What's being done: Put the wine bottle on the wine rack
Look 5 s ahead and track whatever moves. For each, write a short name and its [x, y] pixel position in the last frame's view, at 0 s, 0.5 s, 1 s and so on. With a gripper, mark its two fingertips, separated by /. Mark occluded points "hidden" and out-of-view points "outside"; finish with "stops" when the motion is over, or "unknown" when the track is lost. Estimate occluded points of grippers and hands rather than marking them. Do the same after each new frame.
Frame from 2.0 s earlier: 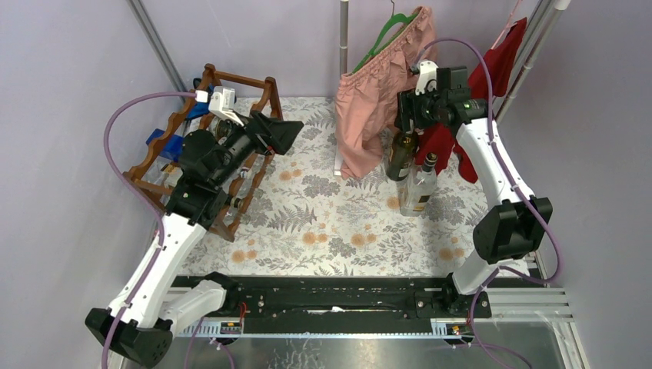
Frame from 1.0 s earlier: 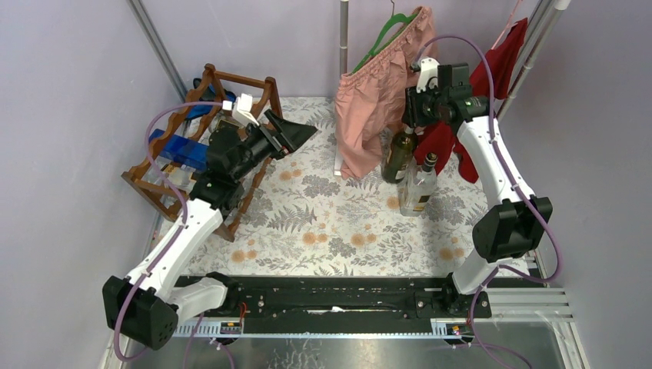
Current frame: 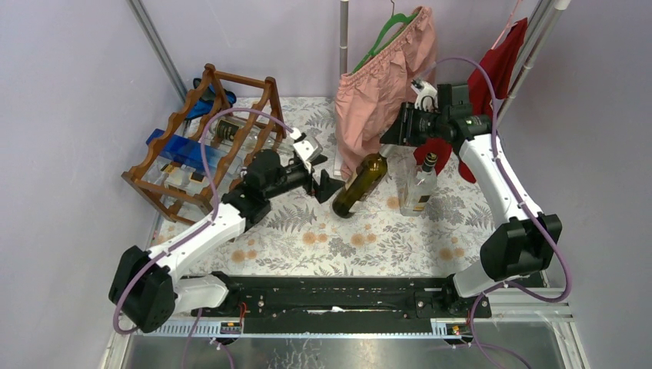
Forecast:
dark green wine bottle: [363, 183] [347, 182] [339, 183] [330, 185] [323, 191] [316, 191] [315, 191] [313, 191] [312, 191] [312, 190] [313, 200]
robot's left gripper: [329, 160]/[346, 183] [341, 174]/[355, 197] [339, 176]/[352, 195] [328, 181]/[335, 204] [322, 185]/[322, 211] [317, 182]/[316, 207] [315, 183]/[314, 208] [313, 181]/[313, 212] [313, 173]/[315, 206] [321, 177]/[322, 207] [329, 169]/[329, 203]
robot's right gripper: [381, 140]/[386, 141] [368, 141]/[374, 142] [365, 142]/[370, 143] [358, 151]/[367, 148] [360, 178]/[363, 167] [356, 196]/[358, 189] [357, 198]/[359, 195] [356, 202]/[357, 200] stops

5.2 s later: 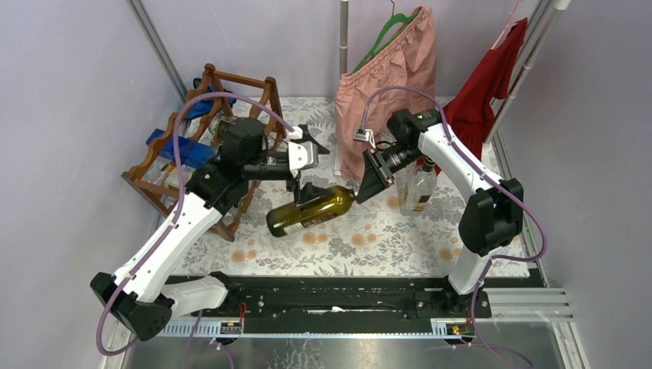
dark green wine bottle: [315, 209] [322, 221] [328, 231] [331, 231] [330, 231] [327, 225] [327, 216] [327, 211] stops
robot's left gripper: [331, 154]/[335, 191] [331, 153]/[339, 187] [334, 192]/[347, 217] [331, 219]/[347, 241] [333, 223]/[345, 239] [333, 214]/[339, 238] [328, 202]/[330, 227] stops
robot's right gripper: [357, 201]/[358, 201] [358, 205]/[358, 204] [358, 205]/[359, 204] [358, 204]/[359, 204] [358, 204]/[359, 203] [360, 211]/[362, 209] [362, 220]/[365, 219] stops

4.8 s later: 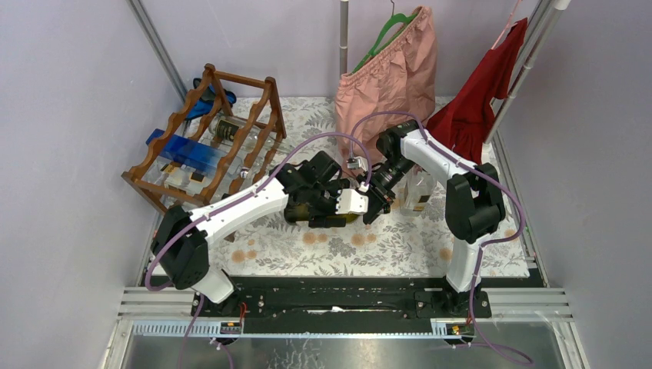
dark green wine bottle: [329, 211] [326, 210] [321, 201] [314, 174] [296, 146] [270, 136] [237, 138] [211, 143] [192, 151] [187, 153] [182, 155]
robot's left gripper: [332, 202]/[329, 226] [326, 191]/[328, 222] [326, 153]/[336, 189] [306, 78]/[339, 108] [273, 61]/[310, 71] [270, 54]/[308, 63] [265, 59]/[303, 69] [257, 58]/[297, 69] [240, 66]/[281, 76] [235, 72]/[276, 82] [230, 73]/[272, 85]
robot's right gripper: [365, 223]/[368, 223] [361, 221]/[363, 221] [358, 216]/[360, 217] [356, 196]/[357, 196] [334, 169]/[335, 169] [304, 160]/[306, 162] [271, 158]/[273, 160] [243, 164]/[246, 166] [223, 177]/[226, 180] [213, 178]/[216, 181] [208, 183]/[211, 185]

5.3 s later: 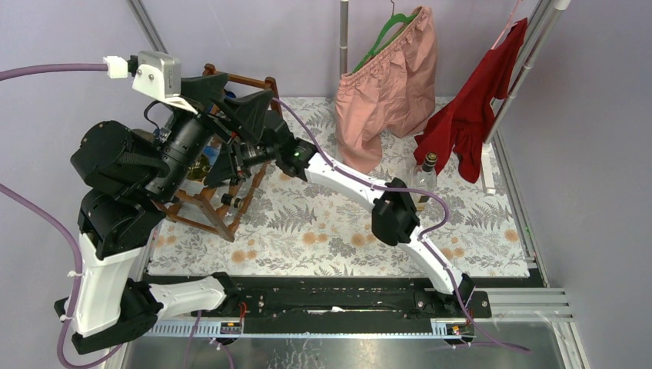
dark green wine bottle: [178, 156] [172, 158] [166, 158] [166, 157] [165, 159] stops
robot's left gripper: [231, 74]/[273, 88] [221, 95]/[263, 106] [197, 116]/[241, 122] [191, 119]/[235, 122] [187, 127]/[231, 128] [185, 141]/[229, 140] [183, 152]/[224, 149] [190, 163]/[213, 159] [204, 140]/[228, 137] [166, 123]/[177, 119] [181, 152]/[187, 149]
robot's right gripper: [205, 184]/[208, 186] [200, 188]/[204, 190] [199, 186]/[203, 189] [197, 184]/[202, 187] stops

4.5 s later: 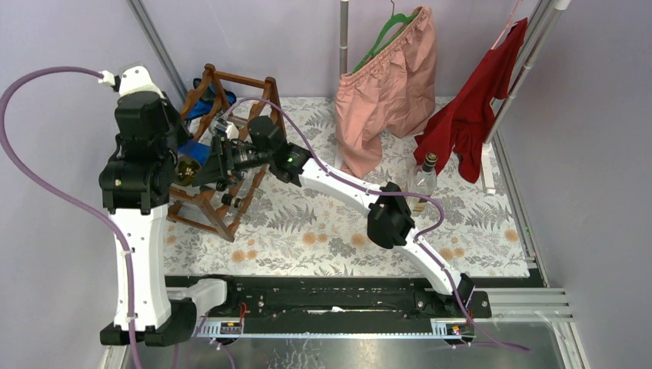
robot's left gripper: [166, 124]/[176, 120] [181, 152]/[187, 149] [193, 154]/[196, 153] [187, 167]/[193, 164] [186, 171]/[195, 166] [187, 172]/[196, 167] [190, 171]/[199, 166] [195, 170]/[203, 166] [197, 174]/[205, 169] [198, 178]/[206, 173] [196, 183]/[204, 179]
robot's right gripper: [193, 185]/[200, 190] [193, 185]/[200, 189] [193, 185]/[200, 189] [193, 185]/[200, 189] [193, 185]/[200, 189] [193, 185]/[200, 190] [195, 185]/[202, 189] [199, 185]/[207, 189] [203, 188]/[211, 192] [205, 190]/[214, 194] [209, 187]/[219, 191]

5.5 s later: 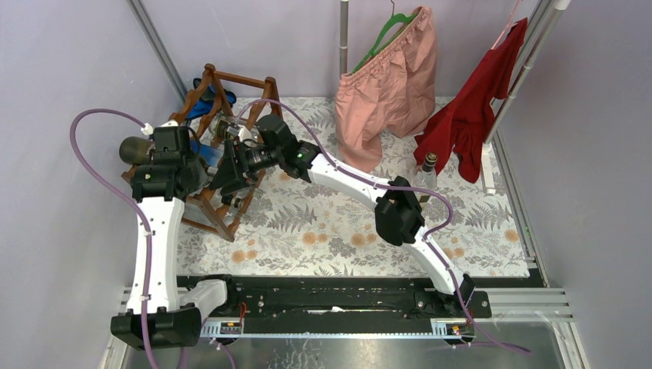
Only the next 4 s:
robot's left gripper: [194, 183]/[202, 179] [195, 180]/[204, 176] [193, 173]/[202, 169] [192, 154]/[221, 143] [222, 133]/[246, 123] [294, 125]/[318, 131] [312, 124]/[335, 132] [316, 132]/[339, 141] [321, 143]/[342, 152]
robot's right gripper: [210, 189]/[220, 193] [211, 191]/[221, 194] [213, 192]/[224, 193] [238, 199]/[247, 187] [302, 152]/[306, 125] [363, 136]/[379, 107] [421, 154]/[443, 134] [420, 168]/[435, 155] [420, 167]/[427, 161]

